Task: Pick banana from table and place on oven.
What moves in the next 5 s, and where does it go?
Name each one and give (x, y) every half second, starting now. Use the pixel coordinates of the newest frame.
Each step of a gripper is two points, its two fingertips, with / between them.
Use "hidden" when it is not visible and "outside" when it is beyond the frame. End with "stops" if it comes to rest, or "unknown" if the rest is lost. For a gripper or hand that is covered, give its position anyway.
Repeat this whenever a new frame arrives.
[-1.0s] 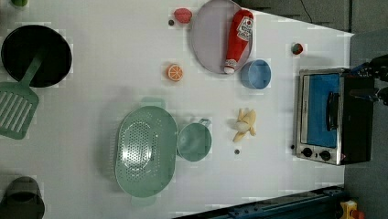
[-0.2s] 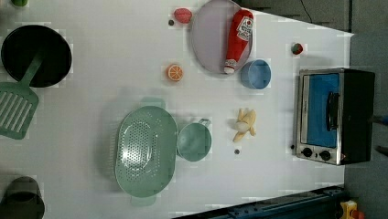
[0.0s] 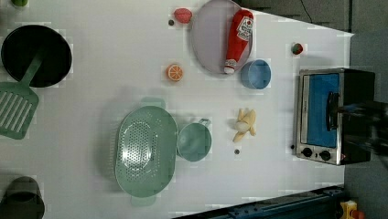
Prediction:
yellow peeled toy banana: (245, 125) (245, 125) (245, 125) (244, 125) (243, 116) (253, 108) (304, 105) (364, 106) (376, 120) (365, 128) (363, 128)
black robot gripper: (336, 109)/(346, 139) (264, 119)/(279, 140) (249, 109)/(262, 129) (235, 116)/(248, 132) (238, 113)/(245, 123) (251, 105)/(257, 113) (287, 100)/(295, 111) outside (374, 120)/(378, 132) (362, 116)/(371, 131) (362, 111)/(373, 130)

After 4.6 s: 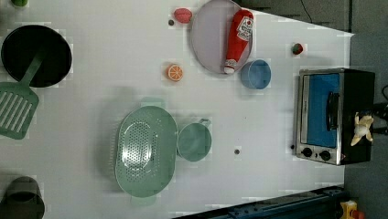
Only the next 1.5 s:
black robot gripper: (358, 114)/(369, 131) (364, 110)/(375, 130) (370, 107)/(381, 129) (376, 104)/(386, 128)

